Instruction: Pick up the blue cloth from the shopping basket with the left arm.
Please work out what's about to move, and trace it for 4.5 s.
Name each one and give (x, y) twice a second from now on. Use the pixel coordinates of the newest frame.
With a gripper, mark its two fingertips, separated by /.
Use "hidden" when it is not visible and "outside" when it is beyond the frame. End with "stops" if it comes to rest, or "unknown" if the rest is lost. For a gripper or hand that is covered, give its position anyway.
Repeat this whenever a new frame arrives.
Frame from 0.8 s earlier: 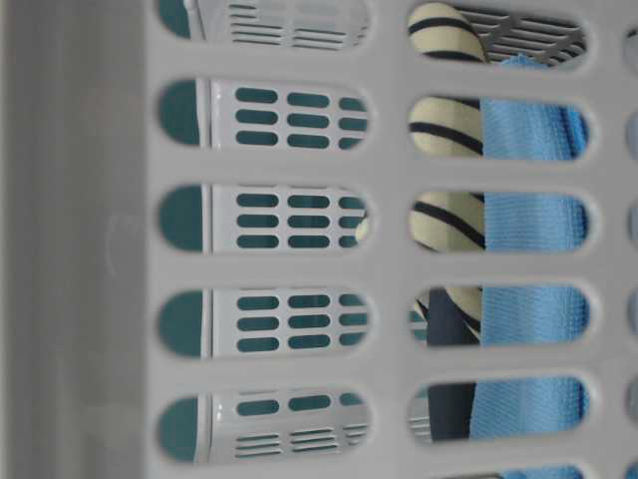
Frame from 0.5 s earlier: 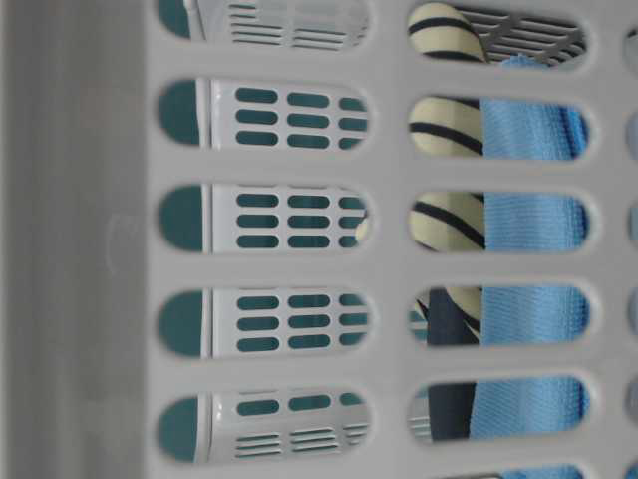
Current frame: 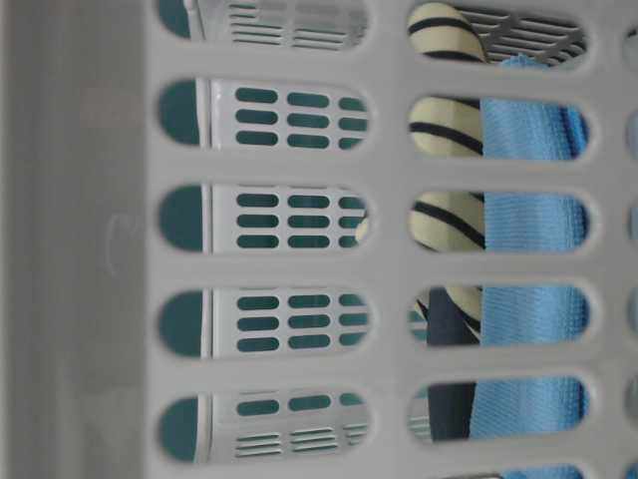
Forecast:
black robot gripper: outside (352, 337)/(333, 301) (528, 294)/(489, 271) (577, 285)/(560, 272) outside outside outside outside outside outside

